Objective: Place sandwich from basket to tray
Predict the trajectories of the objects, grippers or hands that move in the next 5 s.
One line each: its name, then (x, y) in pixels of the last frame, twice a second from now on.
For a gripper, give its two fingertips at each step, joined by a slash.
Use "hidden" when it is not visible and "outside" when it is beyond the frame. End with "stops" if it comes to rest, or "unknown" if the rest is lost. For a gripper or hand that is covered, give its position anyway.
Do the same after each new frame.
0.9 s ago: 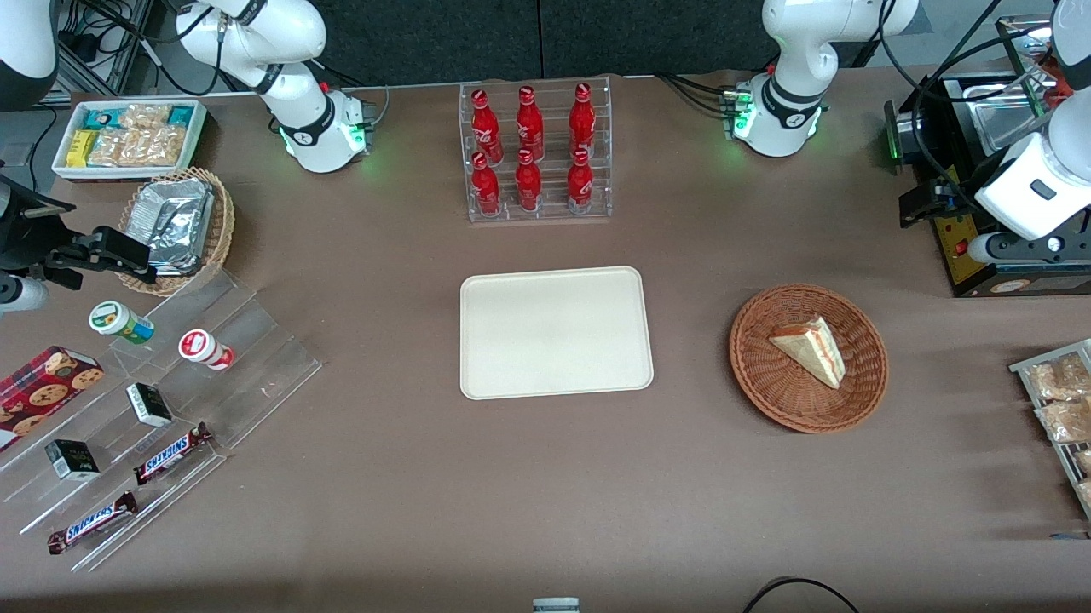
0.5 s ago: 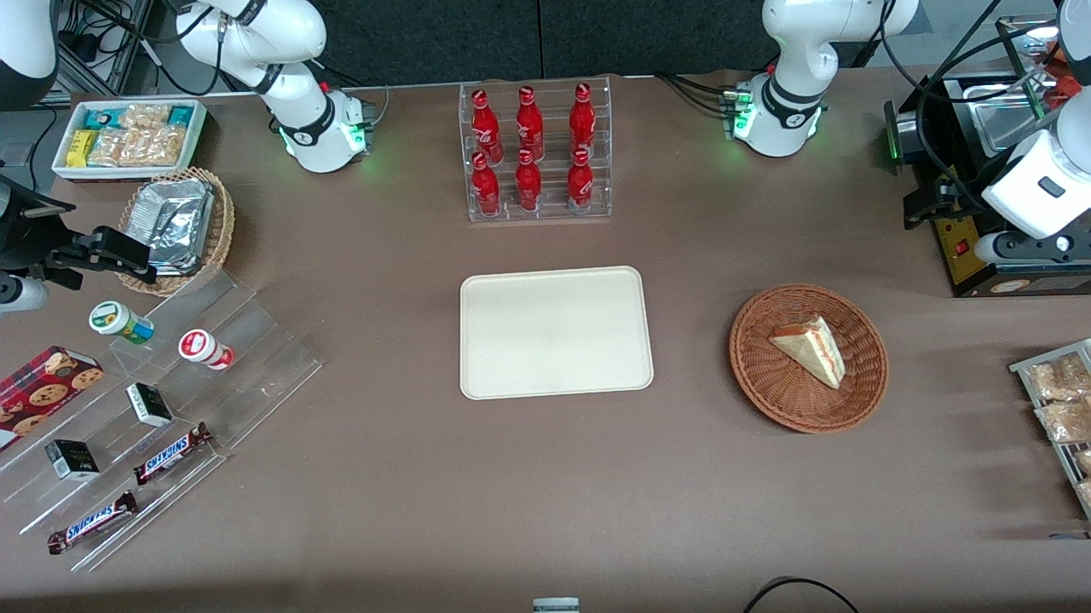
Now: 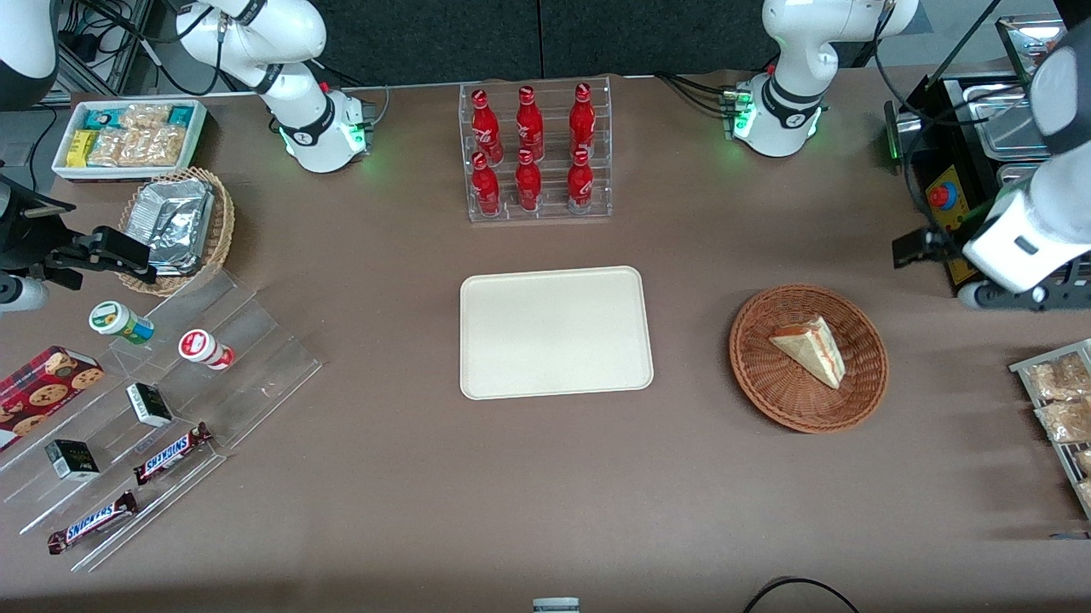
triangular sandwich: (813, 349) (813, 349) (813, 349) (813, 349) (813, 349) (812, 349) (808, 332) (739, 326) (645, 323) (585, 315) (560, 316)
gripper: (899, 262)/(966, 262) (865, 315)/(920, 304) (821, 331)/(862, 308) (804, 343)/(838, 316) (799, 350)/(830, 324) (806, 348)/(817, 337) (814, 319)/(821, 313) (732, 303)/(741, 299) (625, 300)/(635, 298) (575, 295)/(584, 294) (552, 300)/(561, 300)

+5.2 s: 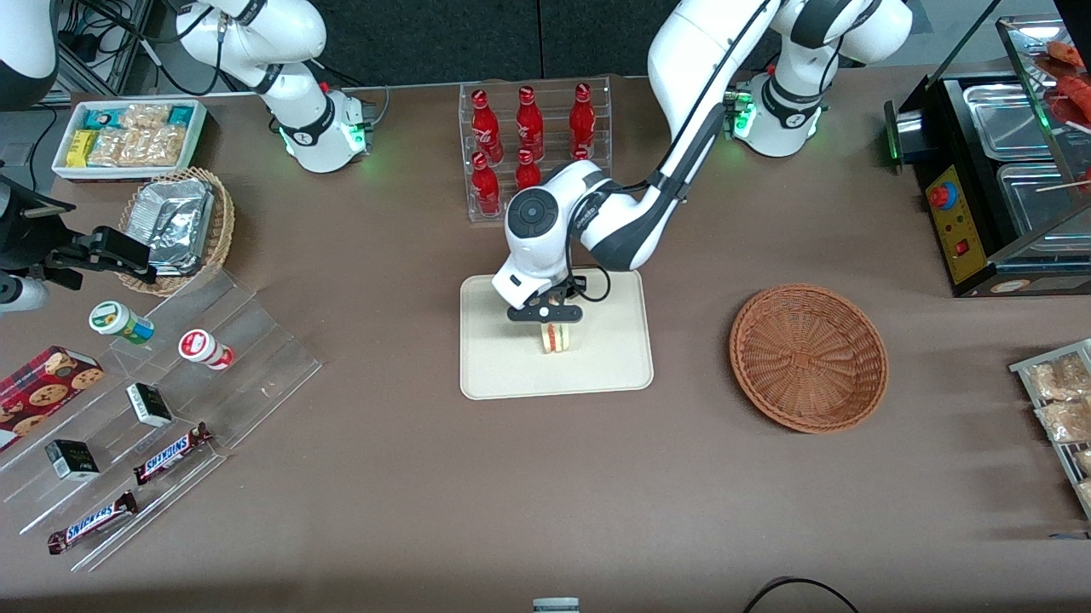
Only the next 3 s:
gripper: (549, 301)/(559, 301) (544, 303)/(565, 303) (531, 304)/(576, 302) (576, 284)/(631, 274) (702, 257)/(765, 244) (846, 239)/(916, 235) (921, 224)/(993, 225)

